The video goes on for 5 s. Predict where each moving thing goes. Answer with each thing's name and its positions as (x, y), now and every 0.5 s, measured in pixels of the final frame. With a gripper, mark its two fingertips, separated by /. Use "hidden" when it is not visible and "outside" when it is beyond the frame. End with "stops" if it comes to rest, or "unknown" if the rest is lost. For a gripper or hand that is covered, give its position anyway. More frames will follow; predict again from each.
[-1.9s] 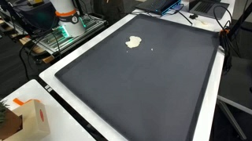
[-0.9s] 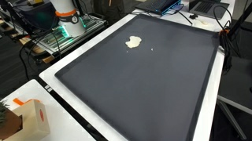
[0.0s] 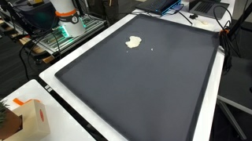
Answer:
wooden stick: (110, 1) (110, 1) (110, 1) (112, 0) (124, 4) hidden hidden hidden (137, 26) (138, 29) (139, 32)
gripper: outside outside outside outside (123, 1)/outside (131, 8)/(131, 6) (133, 16)/(133, 14) (134, 23)/(134, 21) (135, 27)/(136, 26) (136, 32)/(137, 30) (136, 33)/(138, 32)

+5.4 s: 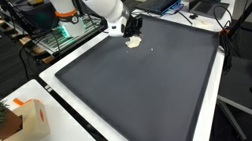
wooden stick: (140, 34) (137, 34) (135, 33) (130, 35) (126, 36) (120, 34) (117, 36) (118, 39) (120, 41) (121, 42) (124, 42)
gripper: (138, 34)/(139, 33) (137, 35)/(139, 33) (133, 32)/(135, 31) (129, 32)/(131, 31) (125, 32)/(127, 32) (120, 31)/(122, 31) (118, 32)/(120, 32) (120, 35)/(122, 35) (122, 37)/(124, 38) (124, 38)/(125, 39) (127, 38)/(128, 39)

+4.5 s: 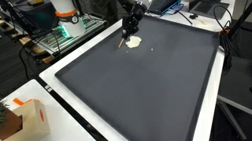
wooden stick: (121, 42) (124, 41) (127, 41) (130, 38) (132, 31) (134, 23) (135, 14) (134, 10) (134, 10) (134, 15) (135, 24)
gripper: (124, 38)/(125, 39) (127, 38)/(128, 39) (129, 37)/(130, 38) (132, 35)/(133, 35) (135, 28)/(135, 29) (135, 19)/(135, 19) (135, 10)/(136, 10) (135, 6)/(135, 5) (134, 6)/(135, 5) (135, 12)/(136, 11) (135, 22)/(135, 21)

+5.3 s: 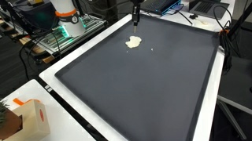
wooden stick: (135, 28) (137, 33) (136, 35) (136, 37) (136, 37) (135, 35) (134, 32) (134, 26) (134, 18) (136, 11) (137, 7)
gripper: (136, 26)/(136, 25) (137, 30)/(137, 29) (136, 34)/(136, 33) (136, 35)/(136, 34) (136, 36)/(136, 35) (135, 36)/(136, 35) (135, 32)/(136, 31) (134, 23)/(135, 22) (134, 15)/(135, 14) (136, 5)/(136, 4) (137, 1)/(137, 0)

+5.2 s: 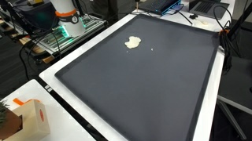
wooden stick: (137, 5) (141, 20) (137, 28) (132, 35) (127, 38) (126, 41) (126, 43) (126, 45) (127, 46) (127, 47) (130, 46)
gripper: (137, 2)/(138, 1) (141, 16)/(142, 16) (137, 26)/(139, 25) (131, 32)/(133, 32) (128, 35)/(129, 35) (127, 38)/(129, 38) (127, 40)/(129, 40) (127, 42)/(129, 42) (128, 43)/(129, 44) (129, 44)/(130, 44) (132, 43)/(133, 43)

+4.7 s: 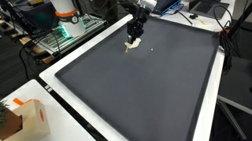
wooden stick: (128, 47) (133, 46) (140, 44) (144, 43) (144, 40) (142, 37) (138, 35) (137, 35) (136, 37) (135, 40) (134, 43)
gripper: (130, 43)/(131, 44) (135, 42)/(136, 42) (142, 41)/(143, 41) (144, 40)/(145, 39) (144, 37)/(144, 36) (143, 34)/(143, 33) (138, 32)/(138, 31) (136, 31)/(137, 30) (138, 34)/(138, 32) (139, 36)/(139, 34) (138, 38)/(138, 37)

